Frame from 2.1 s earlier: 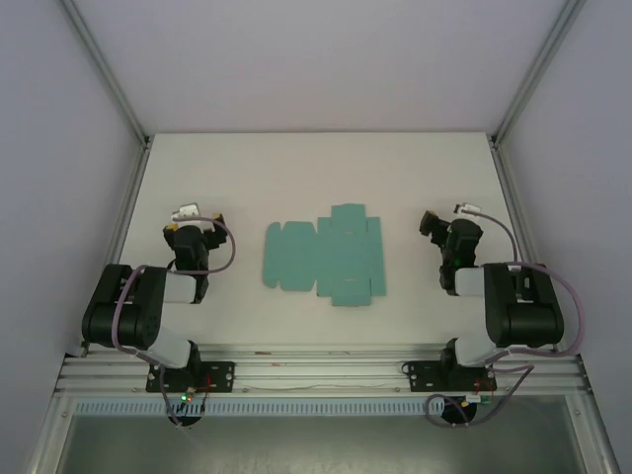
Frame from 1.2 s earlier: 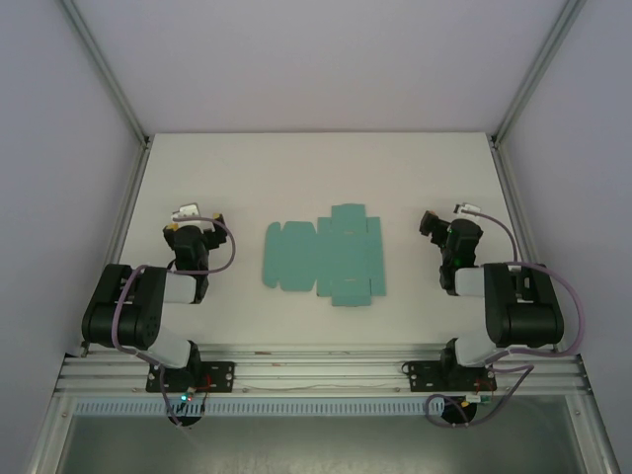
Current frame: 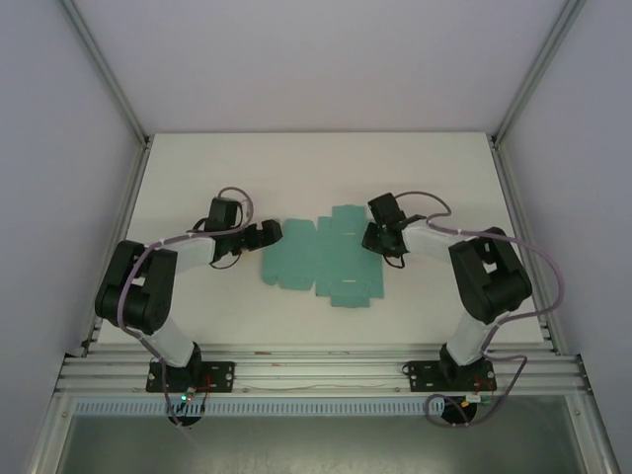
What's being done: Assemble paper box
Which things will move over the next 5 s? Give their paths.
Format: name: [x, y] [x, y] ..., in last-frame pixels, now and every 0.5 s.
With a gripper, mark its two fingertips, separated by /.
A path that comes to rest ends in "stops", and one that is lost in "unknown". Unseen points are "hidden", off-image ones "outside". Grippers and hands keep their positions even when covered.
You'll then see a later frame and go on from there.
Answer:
teal paper box: [325, 256] [325, 251] [329, 221] [333, 192] [327, 198] [321, 204] [316, 218] [310, 234] stops
robot's left gripper: [258, 241]/[283, 234] [280, 242]/[296, 236] [294, 229]/[294, 229] [293, 186]/[293, 186] [278, 175]/[279, 175] [263, 185]/[280, 181] [242, 208]/[268, 201] [276, 192]/[293, 186] [282, 179]/[297, 173] [290, 187]/[295, 185] [302, 193]/[309, 192]
robot's right gripper: [365, 242]/[374, 243] [366, 237]/[374, 239] [363, 232]/[374, 234] [369, 189]/[393, 191] [371, 186]/[377, 184] [372, 196]/[372, 196] [354, 212]/[354, 212] [335, 204]/[335, 204] [335, 205]/[335, 205] [333, 202]/[333, 202] [331, 200]/[331, 200]

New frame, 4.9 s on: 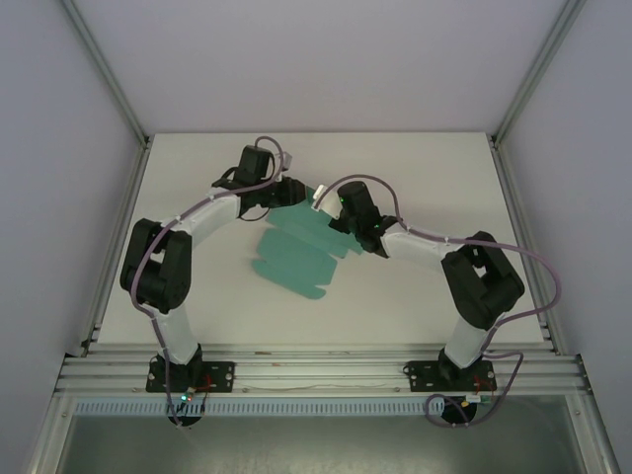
robot's left gripper: [302, 195]/[309, 194] [292, 200]/[306, 198] [239, 212]/[262, 204] [259, 219]/[276, 215] [278, 217]/[289, 215] [285, 210]/[288, 209] [287, 212]/[287, 212] [286, 217]/[286, 217] [268, 228]/[286, 220] [241, 192]/[268, 186] [258, 192]/[277, 195]

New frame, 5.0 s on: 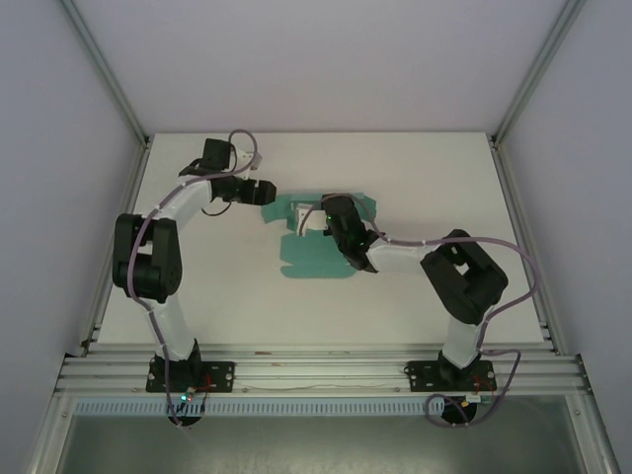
teal paper box: [319, 232] [325, 238] [329, 237] [330, 238] [329, 239] [327, 240] [329, 242] [331, 241] [331, 244] [328, 246] [322, 249]
robot's left gripper: [258, 192]/[277, 195] [277, 201]/[283, 202] [288, 215]/[288, 215] [300, 220]/[300, 220] [294, 225]/[299, 226] [262, 209]/[291, 218] [255, 213]/[280, 217] [281, 218]/[301, 227] [286, 223]/[305, 235] [297, 223]/[312, 233] [303, 216]/[305, 217]
robot's right gripper: [322, 196]/[322, 196] [325, 199]/[325, 199] [326, 195]/[326, 194] [327, 197]/[327, 197] [330, 203]/[330, 203] [329, 203]/[329, 203] [329, 203]/[329, 203] [328, 204]/[328, 204] [329, 212]/[329, 212] stops

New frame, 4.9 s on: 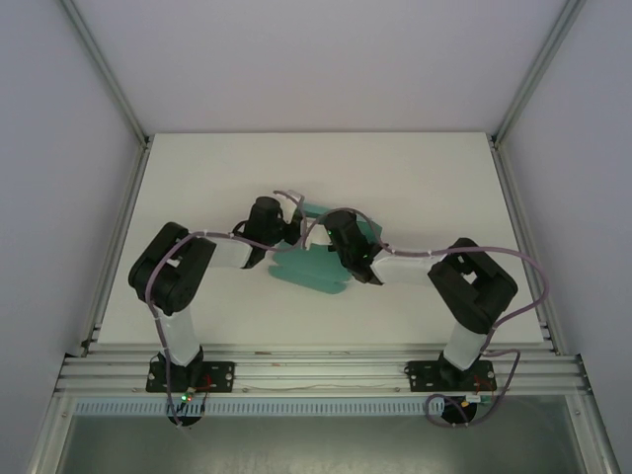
teal paper box: [322, 249] [320, 251] [318, 253] [319, 255] [319, 257] [320, 260] [316, 252] [312, 244] [305, 224] [303, 219] [298, 216]
robot's left gripper: [305, 217]/[306, 218] [304, 214]/[305, 214] [307, 217]/[309, 217] [315, 221]/[317, 222] [315, 222]/[317, 223] [303, 231]/[310, 235] [303, 228]/[304, 228] [293, 222]/[295, 222] [289, 208]/[290, 208] [286, 203]/[288, 203] [280, 197]/[282, 197]
robot's right gripper: [329, 214]/[329, 214] [328, 213]/[328, 212] [337, 223]/[344, 198] [321, 192]/[340, 168] [317, 209]/[333, 189] [311, 213]/[325, 193] [309, 212]/[324, 191] [337, 209]/[359, 192] [339, 205]/[355, 193] [336, 198]/[337, 197] [332, 196]/[333, 196]

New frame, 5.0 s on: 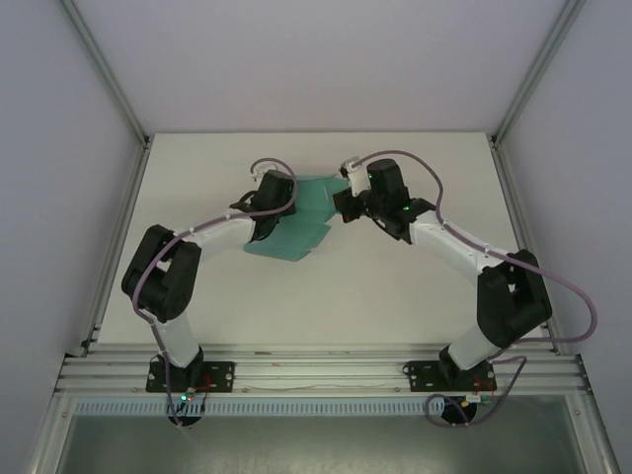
robot's left gripper: [280, 197]/[282, 197] [273, 203]/[274, 203] [274, 200]/[276, 200] [273, 206]/[275, 206] [276, 204]/[278, 204] [285, 206]/[286, 206] [294, 199]/[295, 199] [294, 198]/[296, 198] [287, 199]/[289, 199] [285, 200]/[286, 200] [281, 200]/[283, 199]
robot's right gripper: [332, 196]/[333, 196] [333, 199]/[348, 187] [336, 171]/[365, 157] [326, 190]/[351, 174] [330, 188]/[351, 175] [333, 196]/[341, 189] [332, 187]/[332, 187] [331, 187]/[338, 182] [338, 169]/[359, 157] [314, 192]/[339, 176] [323, 190]/[354, 174]

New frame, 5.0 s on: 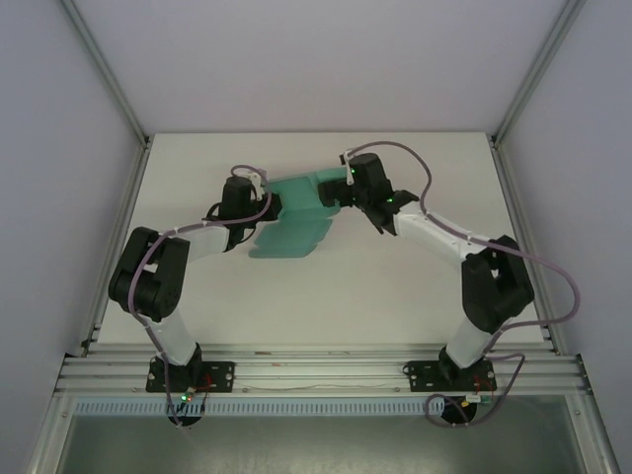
robot's left gripper: [281, 200]/[283, 200] [279, 195]/[281, 195] [280, 198]/[281, 198] [281, 198]/[282, 198] [281, 197]/[282, 197] [281, 201]/[282, 201] [283, 200]/[284, 200] [282, 202]/[284, 202] [282, 204]/[284, 204] [285, 204]/[286, 204] [293, 204]/[295, 203]
robot's right gripper: [322, 189]/[353, 174] [344, 208]/[376, 193] [330, 194]/[361, 180] [317, 197]/[347, 181] [344, 204]/[377, 189] [333, 199]/[364, 187] [321, 200]/[351, 185] [334, 193]/[366, 178] [337, 191]/[352, 183] [345, 190]/[346, 190] [354, 188]/[355, 188]

